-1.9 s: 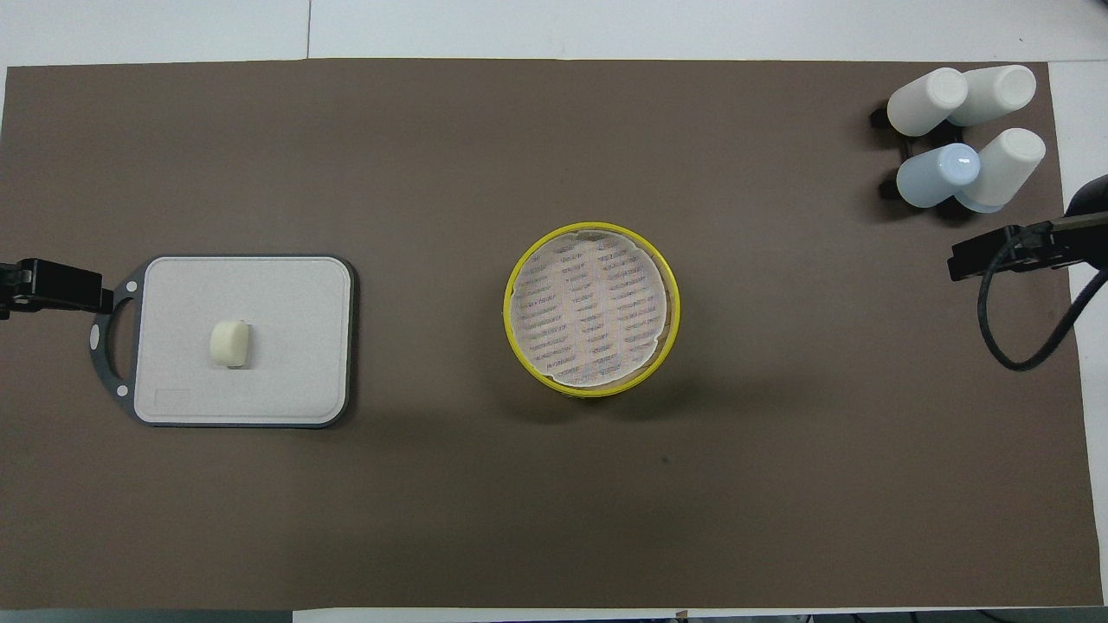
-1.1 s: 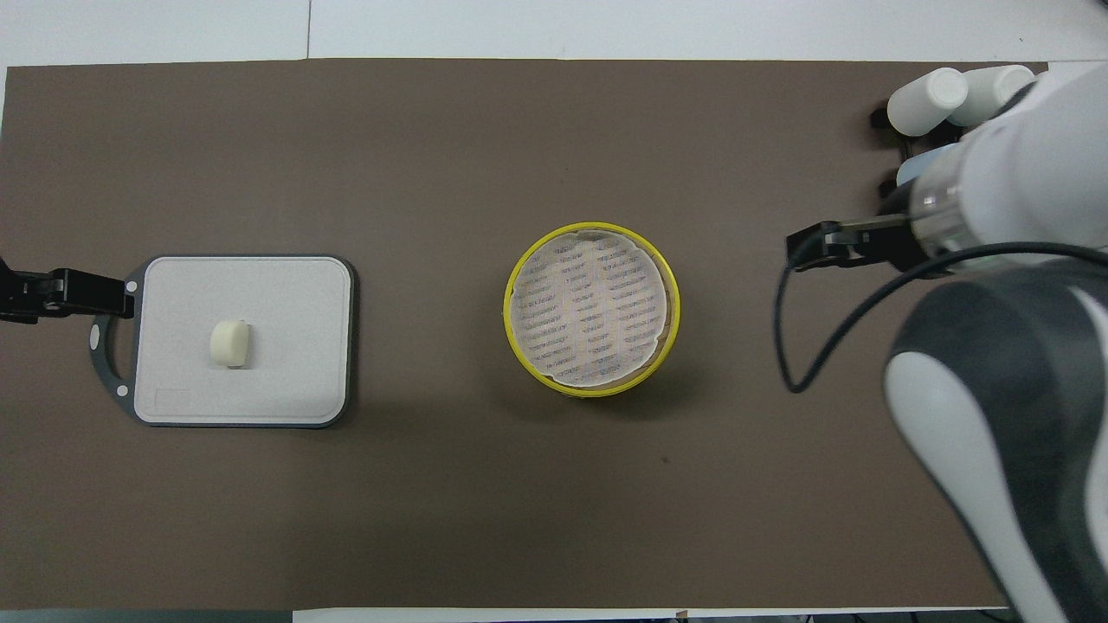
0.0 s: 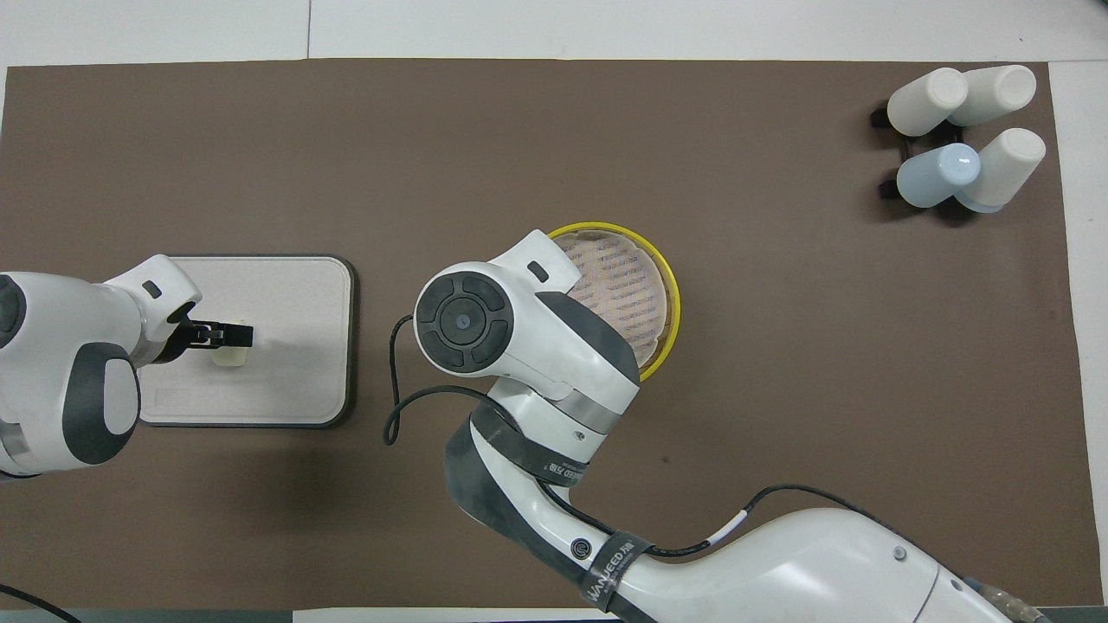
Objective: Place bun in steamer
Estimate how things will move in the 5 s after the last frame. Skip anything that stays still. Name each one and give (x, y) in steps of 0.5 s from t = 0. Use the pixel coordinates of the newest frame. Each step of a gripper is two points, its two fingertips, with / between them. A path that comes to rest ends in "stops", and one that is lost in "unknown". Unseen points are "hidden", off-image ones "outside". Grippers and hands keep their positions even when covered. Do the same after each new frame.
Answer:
small white bun: (230, 343) (230, 343) (227, 343) (230, 324) (305, 273) hidden hidden hidden (587, 322) hidden hidden
yellow-rimmed steamer lid with white liner: (592, 310) (592, 310) (592, 308) (601, 306) hidden (937, 232) (930, 239) (875, 241) (780, 258) (632, 306) (616, 306)
robot's left gripper: (244, 334)/(182, 333) (247, 337)/(192, 336) (230, 337)/(219, 337) (213, 317)/(207, 317) (270, 249)/(262, 252) (569, 300)/(558, 303) (592, 313)/(569, 320) (602, 305)/(542, 323) (408, 251)/(333, 280) (156, 267)/(71, 282) (131, 280)/(43, 285)
robot's right gripper: (547, 310)/(479, 308) (530, 311)/(488, 310) (526, 307)/(501, 306) (526, 299)/(520, 298) (725, 242)/(718, 243) (856, 243)/(849, 245) (846, 258)/(839, 260) (822, 256)/(815, 257) (677, 265)/(670, 265) (538, 305)/(532, 305) (530, 299)/(525, 299)

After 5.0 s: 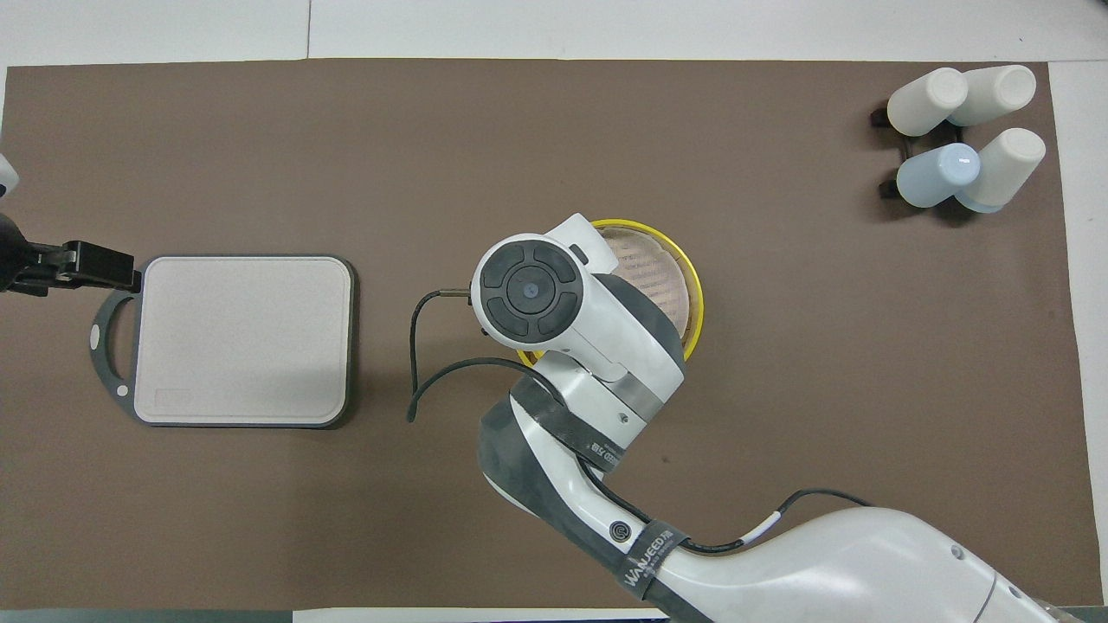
yellow-rimmed steamer lid with white liner: (615, 306) (602, 303) (596, 308) stops
robot's right gripper: (529, 299)/(523, 298) (516, 295)/(511, 294) (514, 297)/(509, 297) (512, 299)/(503, 297) (530, 298)/(487, 291) (600, 260)/(547, 251) (893, 255)/(799, 251) (1029, 270)/(933, 269) (1040, 275)/(947, 276) (1055, 263)/(961, 266) (1086, 263)/(992, 268)

